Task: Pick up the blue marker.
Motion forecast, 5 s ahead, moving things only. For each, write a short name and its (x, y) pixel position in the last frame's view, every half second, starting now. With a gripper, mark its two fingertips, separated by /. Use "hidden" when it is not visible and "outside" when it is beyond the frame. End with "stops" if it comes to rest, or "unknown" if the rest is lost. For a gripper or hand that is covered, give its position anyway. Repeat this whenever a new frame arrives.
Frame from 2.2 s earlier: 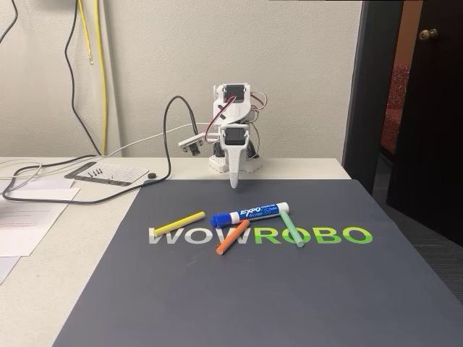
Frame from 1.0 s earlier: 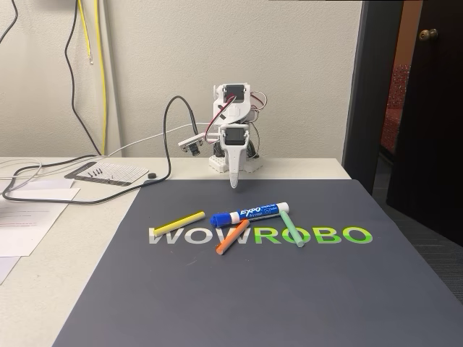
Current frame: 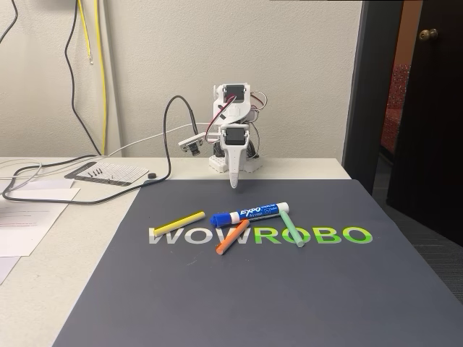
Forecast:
gripper: (233, 186)/(233, 186) (239, 180)/(239, 180) (245, 172)/(245, 172) (249, 154)/(249, 154) (249, 140)/(249, 140) (249, 139)/(249, 138) (247, 151)/(249, 151) (246, 169)/(253, 169) (243, 181)/(253, 183) (242, 195)/(253, 199) (244, 209)/(255, 213)

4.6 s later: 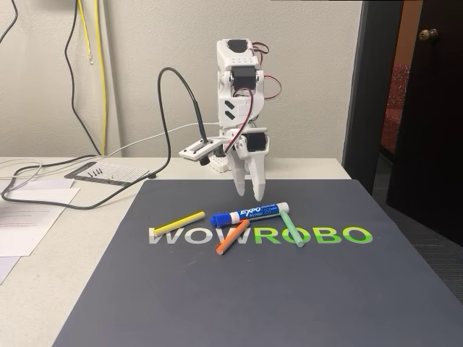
blue Expo marker: (250, 215) (250, 215) (250, 215) (247, 213) (246, 208) (252, 186) (264, 153) (257, 114) (257, 102) (254, 125) (248, 147)
gripper: (243, 198)/(254, 202) (244, 210)/(255, 215) (244, 213)/(255, 219) (246, 215)/(256, 221) (247, 213)/(251, 214) (250, 191)/(254, 193) (266, 160)/(269, 160) (260, 121)/(261, 120) (259, 109)/(260, 105) (257, 135)/(257, 132) (250, 158)/(250, 155)

